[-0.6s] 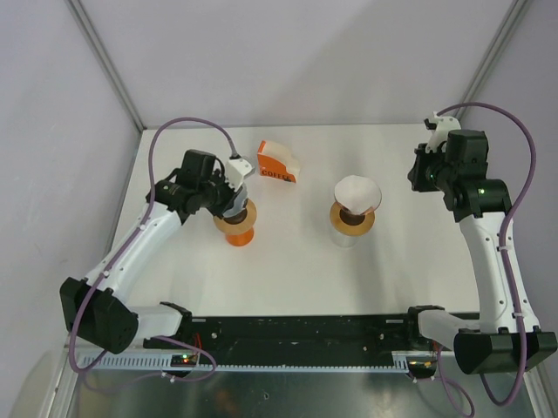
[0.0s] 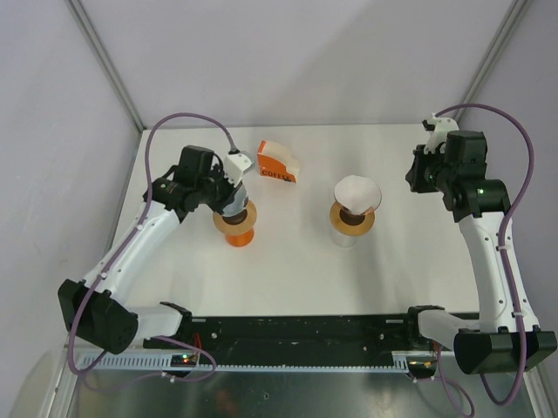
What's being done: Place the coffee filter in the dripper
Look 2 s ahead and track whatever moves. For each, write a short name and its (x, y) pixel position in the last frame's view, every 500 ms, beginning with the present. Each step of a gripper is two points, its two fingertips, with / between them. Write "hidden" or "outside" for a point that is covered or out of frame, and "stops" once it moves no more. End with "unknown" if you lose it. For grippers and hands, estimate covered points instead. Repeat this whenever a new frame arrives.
robot's left gripper: (233, 200)/(233, 200) (228, 191)/(228, 191) (164, 162)/(164, 162) (150, 202)/(179, 202) (152, 215)/(180, 208)
robot's right gripper: (408, 176)/(408, 176) (407, 176)/(408, 176) (419, 182)/(420, 182) (418, 202)/(436, 207) (412, 209)/(429, 214)

